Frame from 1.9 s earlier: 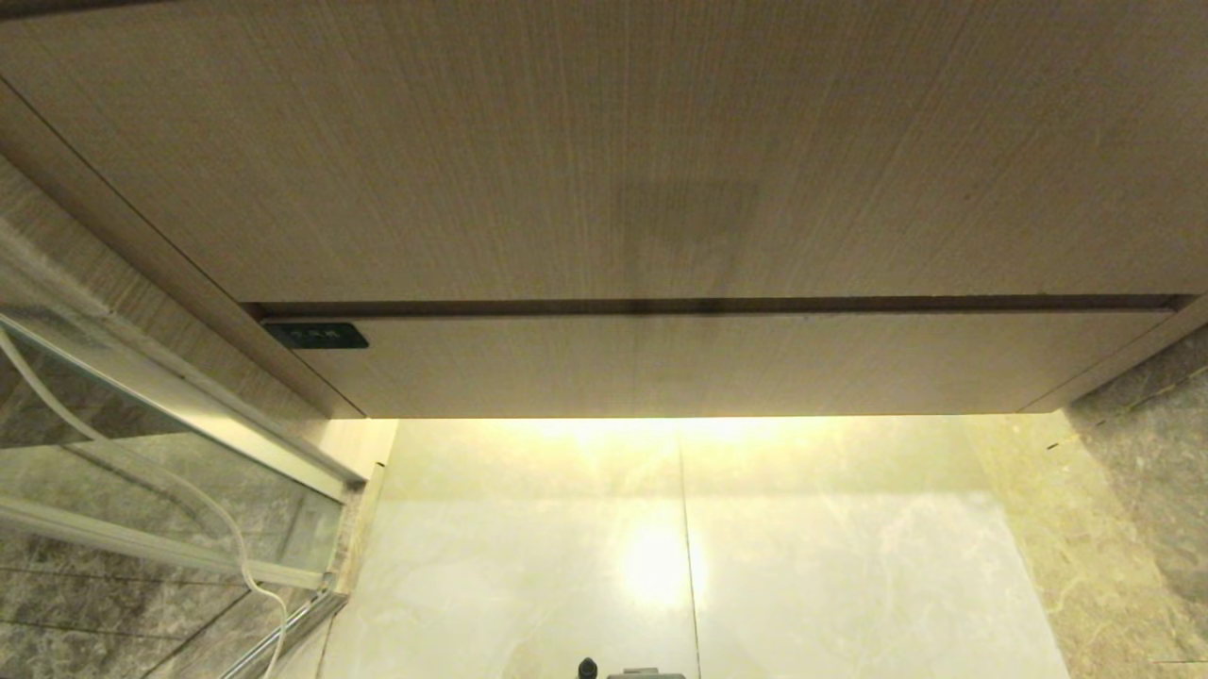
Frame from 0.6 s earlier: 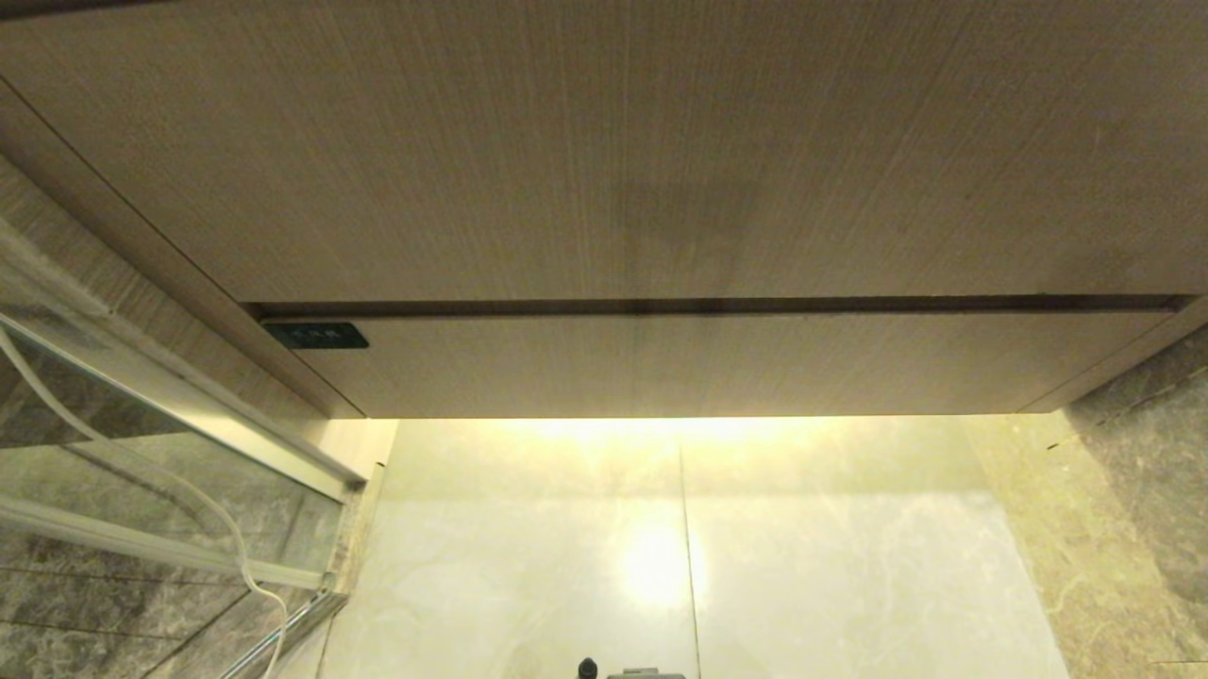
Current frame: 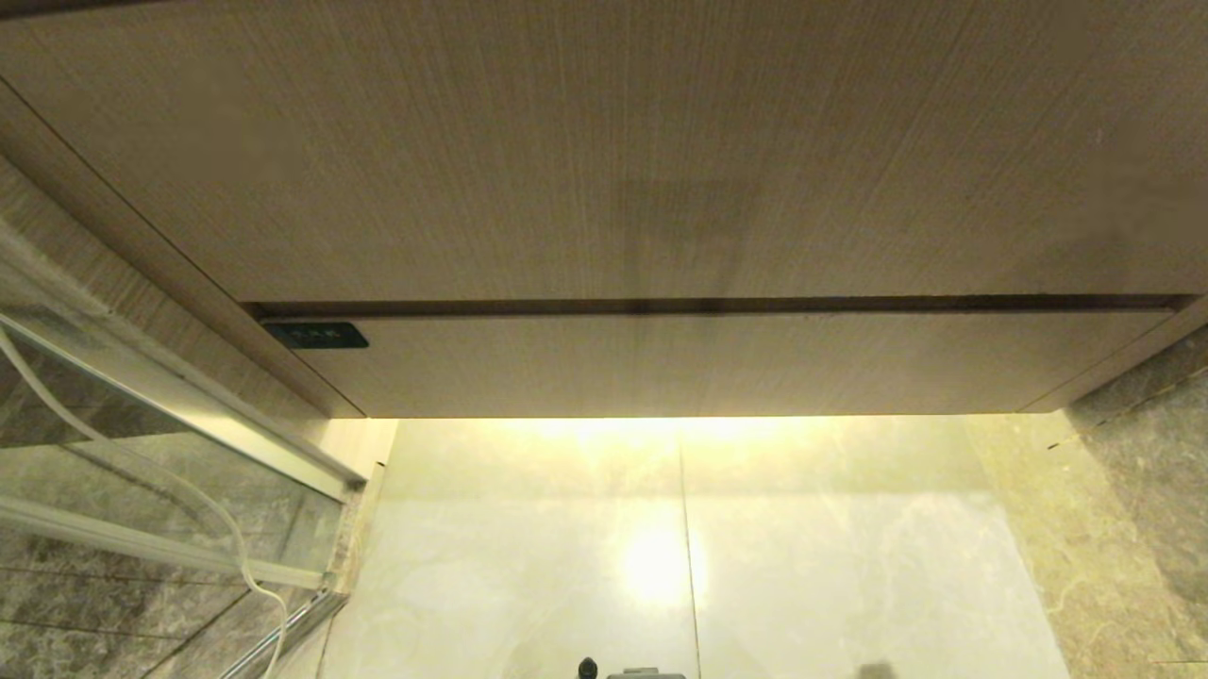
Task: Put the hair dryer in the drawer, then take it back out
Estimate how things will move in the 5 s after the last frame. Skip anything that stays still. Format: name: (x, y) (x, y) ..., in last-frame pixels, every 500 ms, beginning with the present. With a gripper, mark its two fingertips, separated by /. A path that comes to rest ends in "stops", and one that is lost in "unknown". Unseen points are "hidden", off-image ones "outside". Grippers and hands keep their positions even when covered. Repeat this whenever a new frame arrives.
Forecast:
wooden drawer: (713, 362) (713, 362) (713, 362) (713, 362) (713, 362) (713, 362) (713, 362) (713, 362) (713, 362) (713, 367) (709, 386)
robot's right gripper: outside (1127, 590)/(1130, 589) (1044, 501)/(1045, 498) (933, 403)/(934, 400) (898, 424)/(924, 370) (859, 406)/(896, 329) (846, 397)/(884, 313) (849, 381)/(889, 301) (854, 386)/(890, 310) (878, 414)/(911, 339) (893, 443)/(923, 365)

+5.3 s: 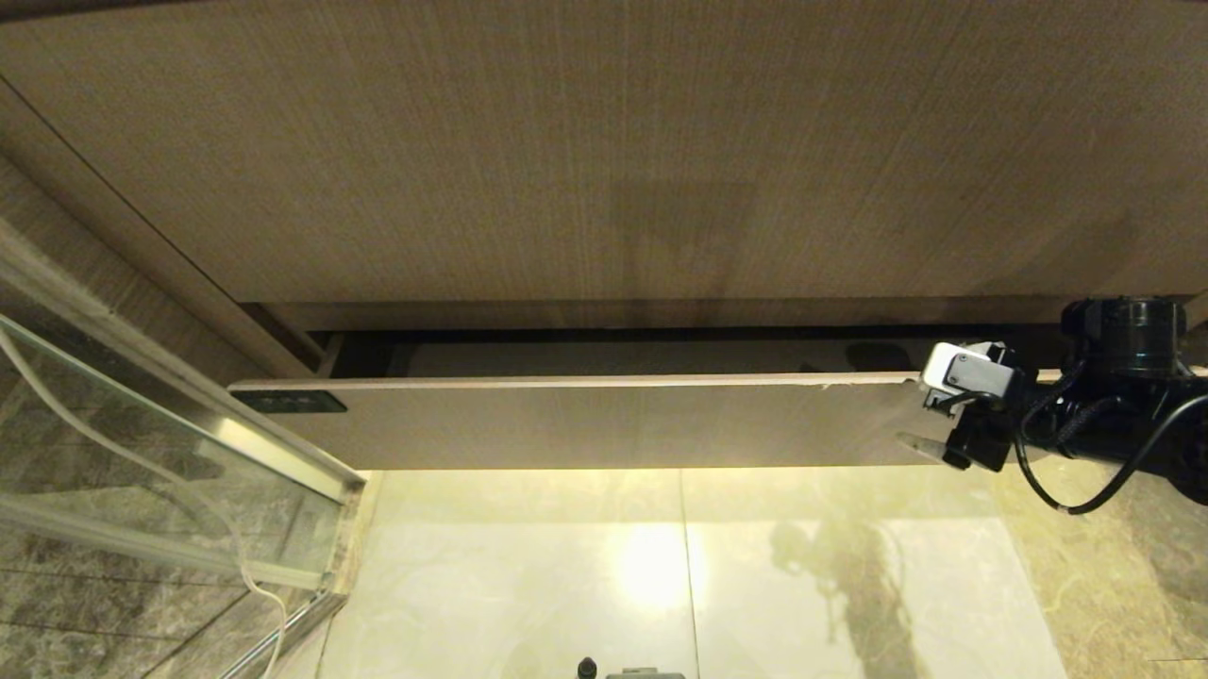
wooden drawer: (706, 398) (705, 414) (698, 456) (705, 497) (706, 507) stops
robot's right gripper: (895, 451)/(923, 373) (930, 492)/(953, 407) (1043, 590)/(1065, 497) outside (1186, 646)/(1187, 644) outside outside outside outside stops

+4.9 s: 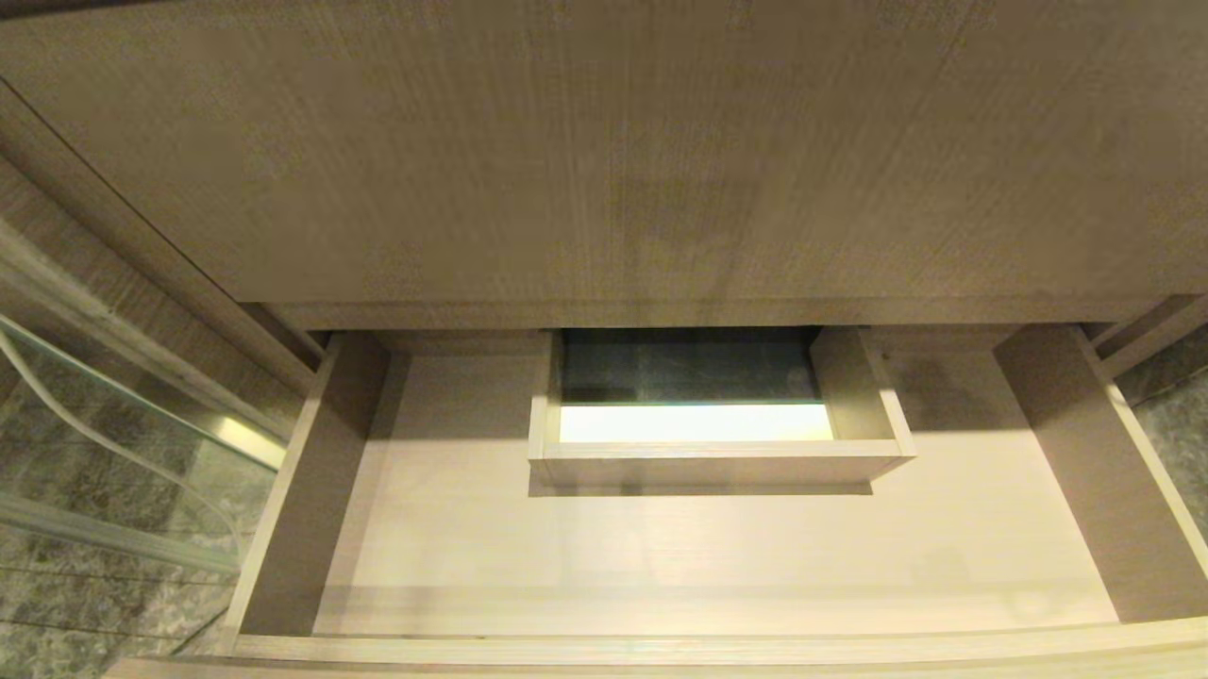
wooden drawer: (706, 509) (706, 509) (710, 513) (710, 524) (710, 532) (704, 544) (698, 555) (696, 557) stops
white hair dryer: hidden hidden hidden hidden (1161, 4) (1153, 53) (1115, 143) (1098, 170) (1081, 196) (1070, 213) (1070, 213)

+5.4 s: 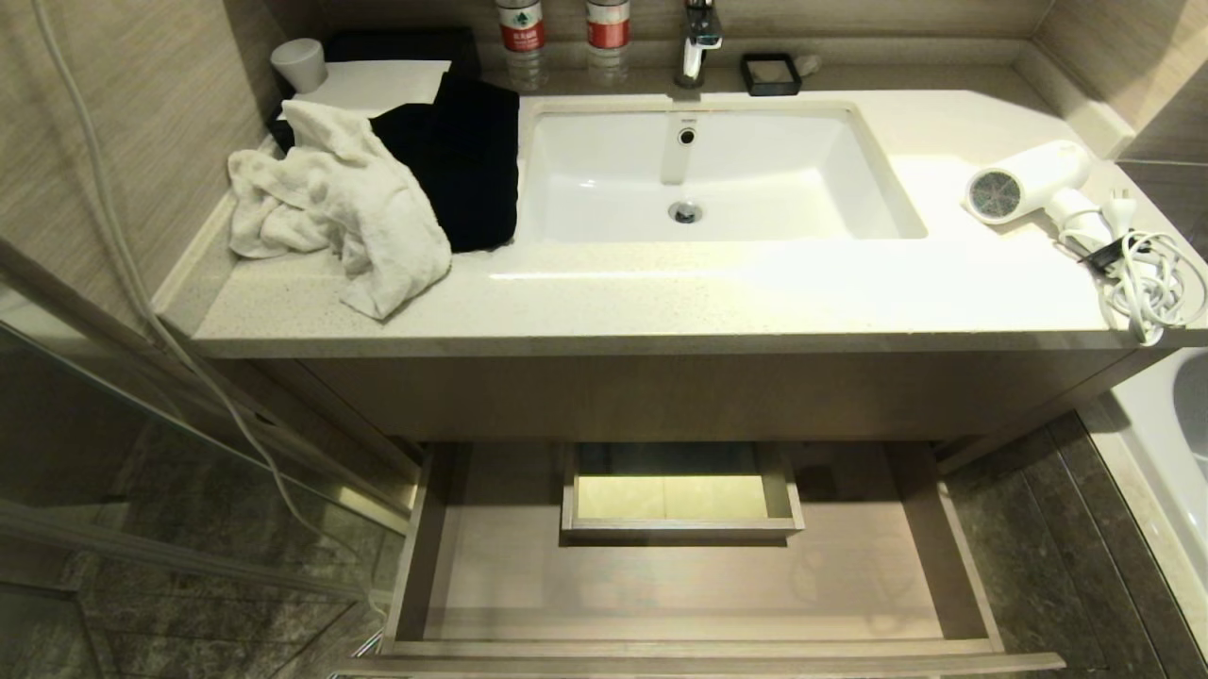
wooden drawer: (691, 562) (691, 562) (691, 562) (691, 571) (691, 557) (691, 557) (691, 568) (691, 567) (689, 536) stops
white hair dryer: (1070, 213) (1070, 213) (1070, 213) (1091, 245) (1096, 253) (1097, 255) (1097, 255) (1094, 248) (1075, 219) stops

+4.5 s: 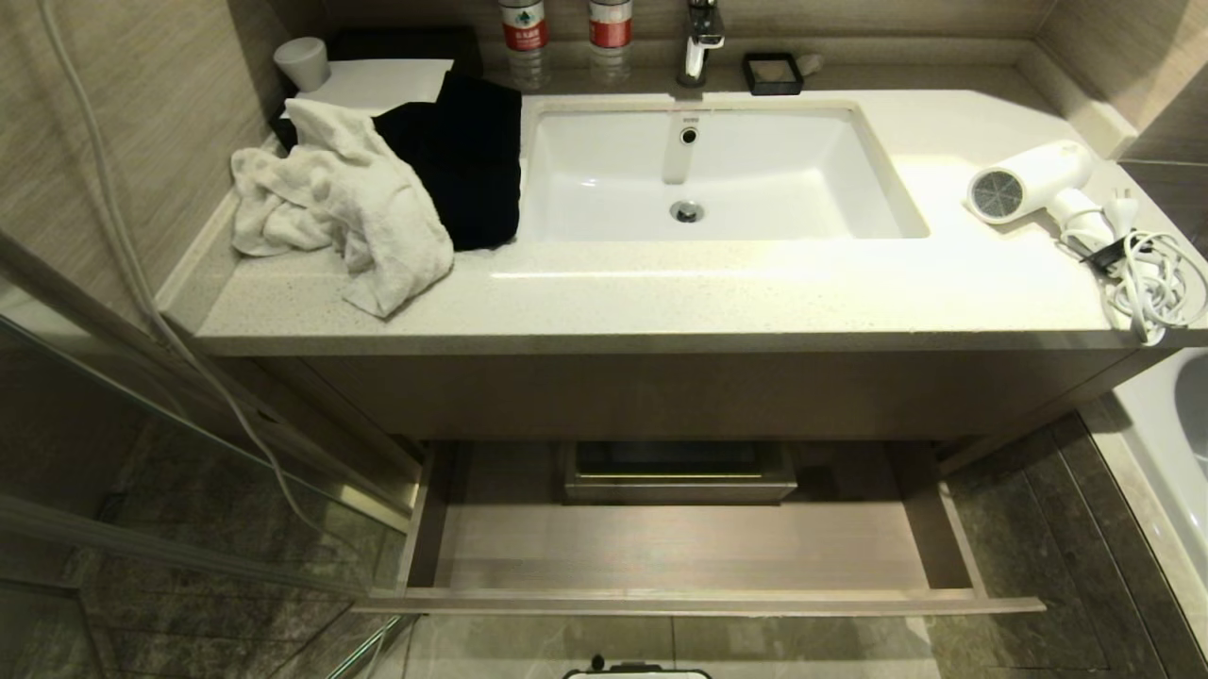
wooden drawer: (689, 528) (689, 528) (689, 528) (689, 527) (689, 524) (689, 521) (689, 517) (689, 515) (689, 517) (691, 543) (696, 582)
white hair dryer: (1070, 213) (1070, 213) (1070, 213) (1072, 212) (1079, 208) (1087, 203) (1096, 196) (1102, 191) (1101, 194) (1118, 215) (1146, 250)

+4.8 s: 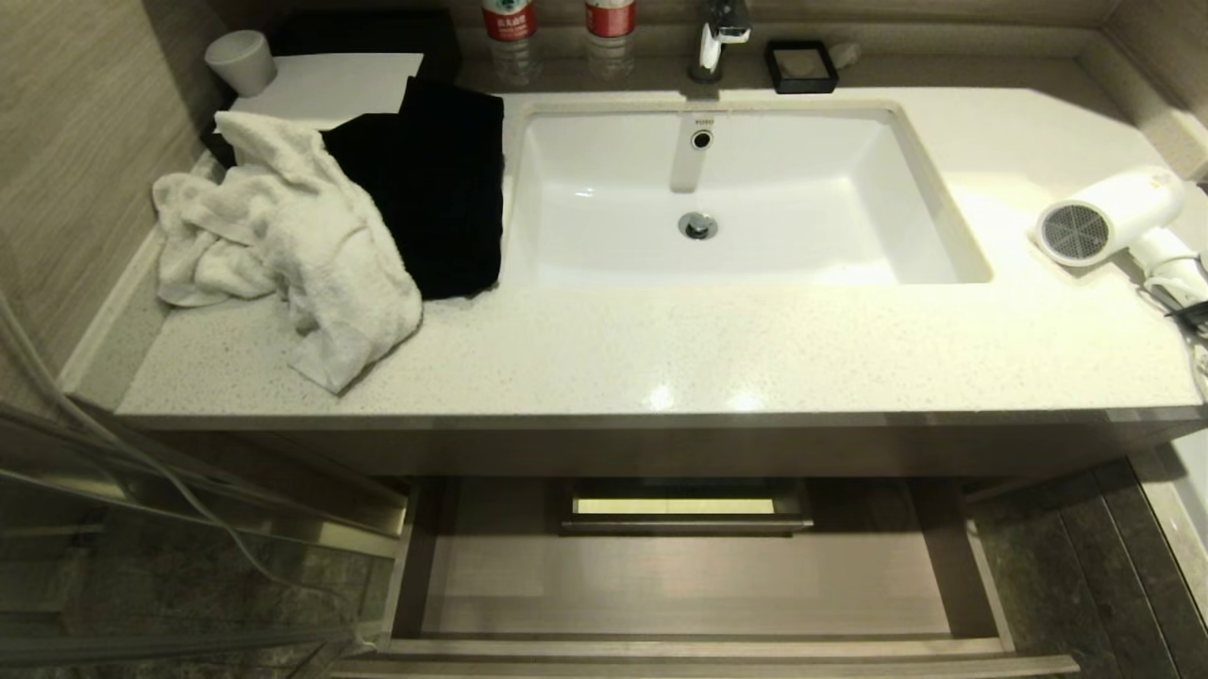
wooden drawer: (695, 572) (698, 598) (702, 631) stops
white hair dryer: (1140, 238) (1154, 269) (1172, 317) (1174, 327) stops

